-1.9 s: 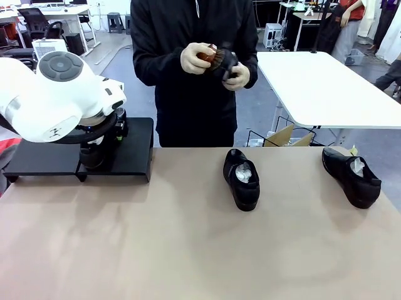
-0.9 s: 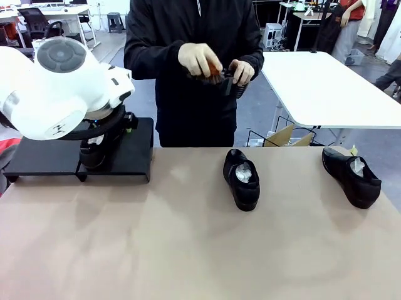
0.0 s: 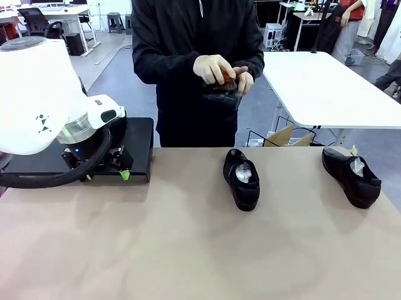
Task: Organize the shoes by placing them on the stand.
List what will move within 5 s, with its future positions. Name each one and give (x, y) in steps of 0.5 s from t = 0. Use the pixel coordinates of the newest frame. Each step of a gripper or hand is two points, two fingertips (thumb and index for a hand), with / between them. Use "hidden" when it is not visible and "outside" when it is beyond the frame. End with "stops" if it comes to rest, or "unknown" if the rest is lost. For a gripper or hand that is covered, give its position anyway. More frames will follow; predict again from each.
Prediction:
black leather shoe: (352, 177) (352, 177) (352, 177) (352, 177) (352, 177) (352, 177) (352, 177) (355, 176) (361, 174) (368, 165) (374, 164)
black leather shoe: (222, 94) (222, 99) (223, 97) (229, 78) (231, 74) (238, 74) (239, 69) (253, 71) (248, 74) (247, 84) (244, 90)
brown wooden shoe brush: (222, 79) (222, 87) (218, 93) (214, 76) (219, 65) (223, 58) (222, 53) (221, 61) (217, 66) (210, 73) (208, 81)
hand on the left: (227, 67)/(235, 77) (226, 75)/(234, 87) (221, 81)/(228, 93) (217, 65)/(220, 77) (222, 57)/(225, 63) (228, 49)/(232, 47) (224, 43)/(230, 44) (221, 49)/(225, 61) (219, 55)/(221, 66) (212, 62)/(214, 69) (212, 70)/(217, 74)
hand on the right: (233, 71)/(239, 94) (232, 75)/(240, 97) (228, 78)/(239, 94) (237, 68)/(237, 90) (245, 66)/(240, 87) (250, 51)/(238, 84) (241, 55)/(213, 71) (246, 66)/(232, 72) (247, 61)/(228, 79) (250, 68)/(227, 94) (239, 75)/(232, 106)
robot's right gripper: outside outside/(397, 161) (370, 145)/(344, 154) (376, 161)/(349, 167) (370, 176)/(342, 182) (362, 180)/(335, 185) (352, 181)/(336, 184) (354, 179)/(350, 180) (354, 180)/(353, 180) (379, 159)/(378, 159) (378, 165)/(377, 165)

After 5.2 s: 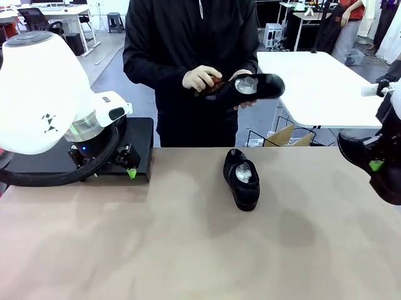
black leather shoe: (376, 167) (307, 190) (309, 191) (249, 224) (227, 242) (223, 249) stops
black leather shoe: (242, 90) (239, 88) (251, 89) (251, 84) (254, 79) (255, 77) (259, 73) (264, 66) (261, 70) (254, 80) (252, 84)
brown wooden shoe brush: (210, 85) (228, 73) (229, 81) (234, 71) (239, 64) (234, 65) (236, 61) (232, 59) (227, 63) (227, 70) (228, 73)
hand on the left: (216, 73)/(221, 76) (233, 61)/(240, 62) (234, 69)/(241, 73) (238, 60)/(245, 62) (241, 53)/(249, 54) (237, 55)/(244, 57) (238, 50)/(244, 53) (233, 48)/(240, 53) (228, 52)/(236, 56) (230, 59)/(237, 60) (230, 63)/(237, 68)
hand on the right: (232, 76)/(236, 109) (239, 71)/(231, 108) (242, 72)/(247, 107) (245, 68)/(247, 102) (252, 67)/(244, 97) (252, 66)/(239, 94) (252, 65)/(239, 83) (255, 66)/(244, 70) (256, 66)/(245, 79) (252, 66)/(241, 96) (247, 71)/(236, 97)
robot's right gripper: (376, 167)/(374, 167) (299, 188)/(298, 188) (298, 190)/(296, 190) (232, 230)/(231, 230) (218, 243)/(217, 243) (213, 257)/(210, 257) (218, 253)/(198, 253) (229, 250)/(190, 250) (228, 248)/(189, 248) (239, 237)/(198, 239) (343, 199)/(299, 200)

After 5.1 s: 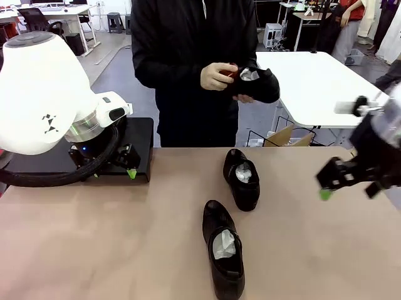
black leather shoe: (252, 85) (251, 81) (239, 86) (239, 104) (259, 142) (278, 179) stops
brown wooden shoe brush: (229, 73) (210, 81) (174, 89) (177, 93) (184, 94) (190, 95) (190, 97) (190, 98) (180, 96) (170, 95) (182, 99)
hand on the left: (231, 64)/(237, 69) (211, 70)/(215, 83) (175, 80)/(178, 93) (178, 85)/(182, 98) (185, 85)/(186, 99) (192, 86)/(191, 100) (192, 87)/(191, 102) (192, 89)/(192, 103) (180, 88)/(182, 102) (170, 86)/(174, 100) (183, 91)/(185, 105)
hand on the right: (246, 72)/(234, 97) (241, 75)/(229, 93) (236, 70)/(222, 93) (241, 81)/(231, 107) (257, 120)/(263, 142) (273, 159)/(295, 176) (273, 159)/(295, 177) (275, 157)/(296, 179) (242, 139)/(248, 142) (217, 136)/(220, 139) (228, 136)/(232, 140)
robot's left gripper: (133, 175)/(101, 173) (133, 175)/(101, 173) (144, 186)/(110, 185) (169, 207)/(132, 212) (167, 208)/(131, 213) (170, 210)/(133, 214) (175, 213)/(138, 217) (216, 241)/(176, 245) (226, 247)/(188, 249) (227, 258)/(191, 260) (221, 258)/(201, 260)
robot's right gripper: (362, 196)/(319, 196) (378, 196)/(335, 196) outside/(371, 186) outside/(379, 184) stops

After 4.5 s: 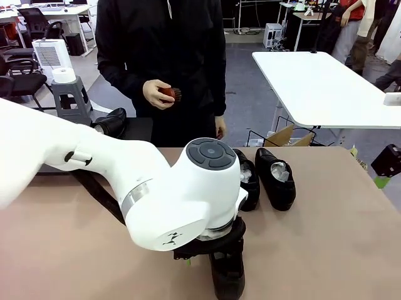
black leather shoe: (224, 250) (223, 250) (223, 249) (212, 239) (193, 225) (169, 209) (144, 153) (139, 141) (136, 131) (136, 127) (138, 127)
brown wooden shoe brush: (170, 95) (182, 99) (194, 103) (194, 105) stops
hand on the left: (170, 86)/(174, 100) (183, 91)/(185, 105) (195, 95)/(196, 110) (194, 99)/(194, 113) (192, 100)/(193, 115) stops
hand on the right: (217, 136)/(220, 139) (228, 136)/(232, 140) (239, 137)/(244, 141) (240, 143)/(245, 146) (240, 146)/(245, 148) stops
robot's left gripper: (227, 258)/(191, 260) (221, 258)/(201, 260) (213, 262)/(211, 262) (207, 256)/(206, 257) (150, 204)/(149, 204) (154, 215)/(153, 214) (128, 161)/(127, 160) (122, 145)/(121, 145) (123, 145)/(122, 145) (123, 133)/(122, 133) (127, 137)/(126, 137)

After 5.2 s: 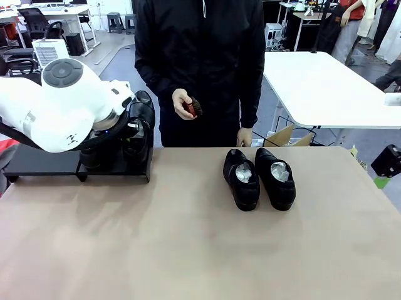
black leather shoe: (138, 129) (137, 135) stops
robot's left gripper: (128, 139)/(127, 139) (128, 142)/(124, 142) (133, 134)/(114, 134) (137, 133)/(109, 132) (136, 135)/(108, 134) (136, 134)/(108, 133) (134, 118)/(102, 117) (111, 136)/(77, 134) stops
robot's right gripper: outside/(379, 184) outside/(379, 184) outside/(379, 184) outside/(379, 184) outside/(379, 184) outside/(379, 184) outside/(379, 184) outside/(359, 178) (344, 168)/(308, 175) (333, 163)/(295, 168) (283, 175)/(253, 174)

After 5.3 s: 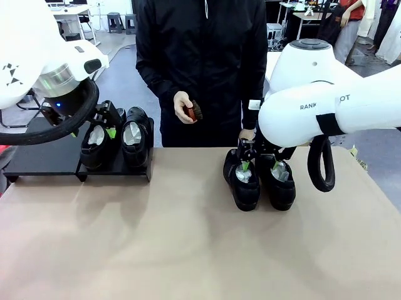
black leather shoe: (242, 179) (242, 179) (242, 179) (242, 179) (240, 178) (238, 177) (202, 215) (206, 236) (203, 247) stops
robot's right gripper: (272, 168)/(245, 168) (264, 172)/(248, 172) (261, 181)/(246, 180) (259, 186)/(246, 186) (254, 186)/(253, 186) (251, 183)/(249, 183) (219, 222)/(217, 222) (224, 245)/(223, 245) (220, 258)/(211, 257) (230, 252)/(204, 249) (244, 248)/(207, 245)

